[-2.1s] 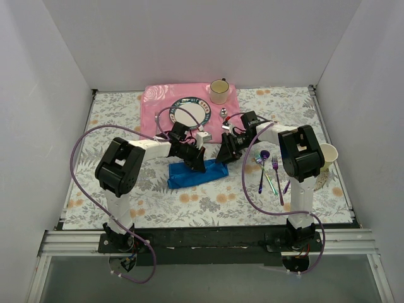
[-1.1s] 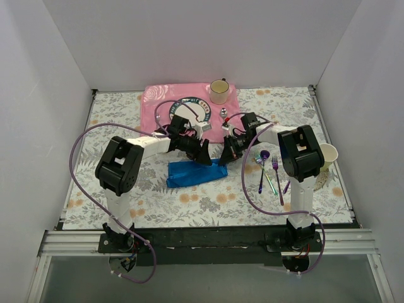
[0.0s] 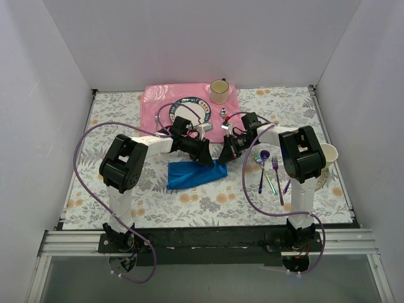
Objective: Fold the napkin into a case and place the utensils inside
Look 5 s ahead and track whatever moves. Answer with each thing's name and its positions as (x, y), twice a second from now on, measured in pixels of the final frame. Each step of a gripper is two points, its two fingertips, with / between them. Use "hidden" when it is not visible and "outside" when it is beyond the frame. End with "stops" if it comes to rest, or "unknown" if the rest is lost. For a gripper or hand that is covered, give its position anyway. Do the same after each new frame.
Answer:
robot's left gripper: (212, 164)/(215, 166) (211, 167)/(216, 169) (210, 163)/(216, 166) (211, 164)/(216, 166) (214, 166)/(215, 167) (211, 174)/(212, 174) stops

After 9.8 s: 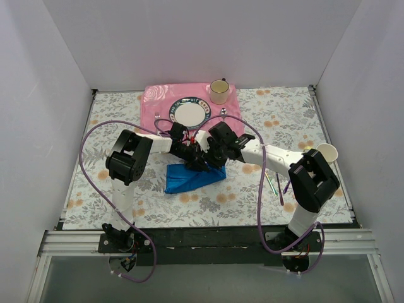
robot's left gripper: (208, 172)/(209, 171) (208, 172)/(209, 171) (207, 172)/(209, 170) (199, 177)/(204, 173) (198, 176)/(202, 174) (200, 176)/(201, 176) (203, 167)/(204, 167) (199, 170)/(200, 169) stops
robot's right gripper: (210, 166)/(213, 160) (212, 169)/(215, 164) (214, 167)/(214, 167) (213, 166)/(213, 166) (213, 166)/(213, 166) (213, 166)/(213, 166) (213, 166)/(213, 166) (213, 167)/(213, 167) (207, 152)/(210, 148) (212, 166)/(216, 158) (213, 167)/(217, 159)

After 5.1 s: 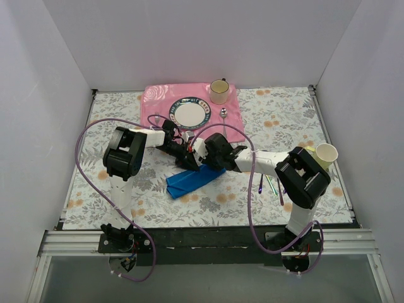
robot's right gripper: (214, 164)/(216, 159) (216, 161)/(216, 161) (216, 160)/(216, 160) (216, 161)/(216, 161) (216, 161)/(216, 161) (215, 163)/(216, 160) (211, 164)/(214, 158) (214, 166)/(216, 160) (217, 162)/(218, 160) (216, 161)/(218, 159) (206, 159)/(210, 151)

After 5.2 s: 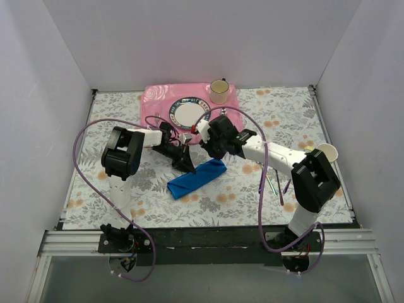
robot's left gripper: (194, 174)/(195, 173) (194, 174)/(195, 173) (194, 174)/(195, 173) (194, 175)/(195, 174) (192, 173)/(196, 171) (185, 166)/(190, 163) (191, 171)/(195, 169) (193, 172)/(194, 172) (193, 171)/(194, 171) stops
robot's right gripper: (210, 155)/(211, 153) (213, 165)/(214, 165) (211, 166)/(214, 165) (203, 166)/(206, 163) (205, 168)/(207, 166) (205, 167)/(207, 165) (204, 167)/(206, 165) (203, 168)/(207, 165) (211, 145)/(219, 137) (214, 149)/(219, 140) (212, 156)/(215, 148)

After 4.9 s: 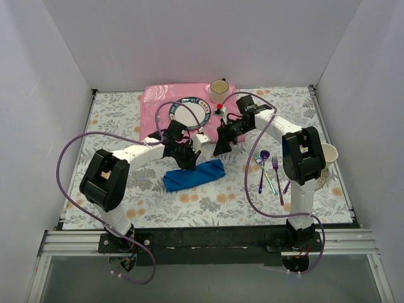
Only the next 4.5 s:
blue napkin: (194, 175) (195, 176) (195, 176) (196, 176) (196, 176) (199, 176) (202, 166) (203, 162) (196, 172) (191, 177)
robot's left gripper: (194, 168)/(195, 169) (197, 169)/(197, 171) (197, 169)/(198, 170) (198, 170)/(198, 171) (197, 170)/(198, 171) (195, 164)/(198, 170) (169, 138)/(174, 142) (152, 131)/(158, 133) (152, 139)/(158, 140) (156, 147)/(161, 148)
robot's right gripper: (213, 154)/(216, 146) (205, 163)/(206, 156) (201, 170)/(202, 164) (200, 170)/(200, 166) (200, 169)/(200, 169) (203, 170)/(203, 170) (207, 157)/(207, 157) (206, 167)/(206, 167) (201, 179)/(201, 179) (195, 194)/(194, 183)

